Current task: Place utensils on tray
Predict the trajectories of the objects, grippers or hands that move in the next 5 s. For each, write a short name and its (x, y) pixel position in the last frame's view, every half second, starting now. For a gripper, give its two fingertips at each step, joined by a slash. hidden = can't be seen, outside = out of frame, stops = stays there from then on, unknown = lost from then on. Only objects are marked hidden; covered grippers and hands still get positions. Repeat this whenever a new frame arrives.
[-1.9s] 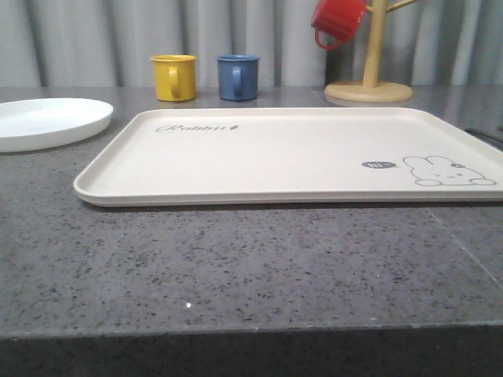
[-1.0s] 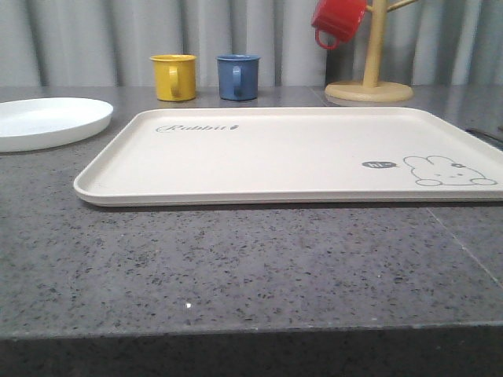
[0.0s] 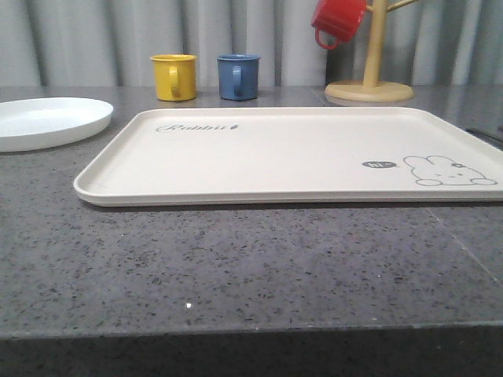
white plate: (33, 123) (33, 123) (33, 123) (33, 123) (33, 123) (32, 123) (30, 117) (57, 61) (166, 81) (209, 140) (208, 147)
left gripper: outside outside outside outside outside outside outside outside (105, 68)/(95, 76) (150, 117)/(140, 126) outside

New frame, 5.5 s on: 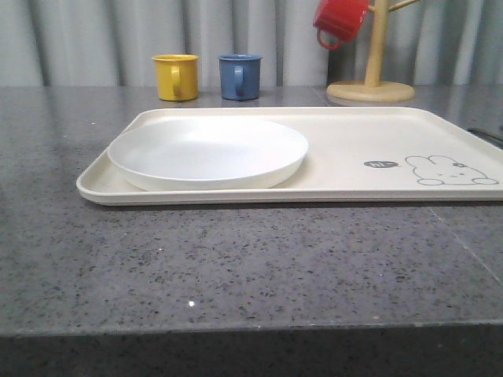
metal fork: (501, 148) (501, 148) (501, 148) (501, 148) (501, 148) (501, 148) (501, 148) (501, 148) (498, 139) (473, 100) (441, 82)
right gripper: outside outside outside outside outside outside outside outside (496, 142)/(497, 144) (461, 103)/(469, 105) (423, 85)/(436, 88)

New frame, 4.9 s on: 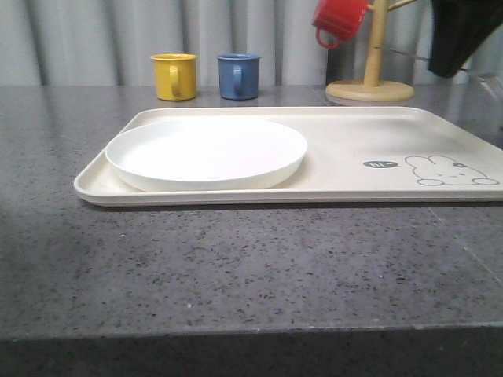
metal fork: (454, 69) (397, 128) (376, 153) stops
metal chopsticks: hidden hidden hidden hidden hidden hidden (501, 133) (447, 127) (408, 134) (406, 150) (406, 150)
right gripper: (435, 72)/(448, 75) (382, 128)/(395, 130) (364, 135)/(385, 135) outside outside outside outside (410, 129)/(427, 132) (409, 139)/(428, 142) (407, 152)/(431, 156) outside

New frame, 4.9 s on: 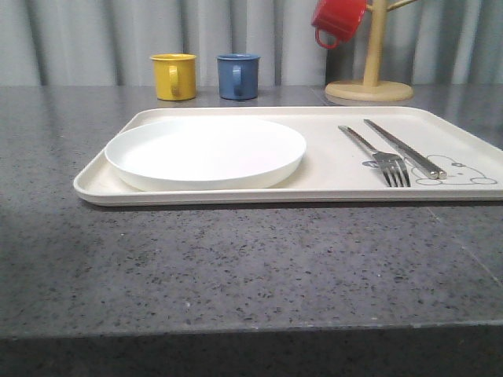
metal spoon: hidden hidden hidden hidden hidden (468, 110) (454, 150) stops
right gripper: outside outside outside outside outside (457, 113)/(470, 117) (438, 118)/(456, 122) (434, 67)/(461, 71) outside outside outside

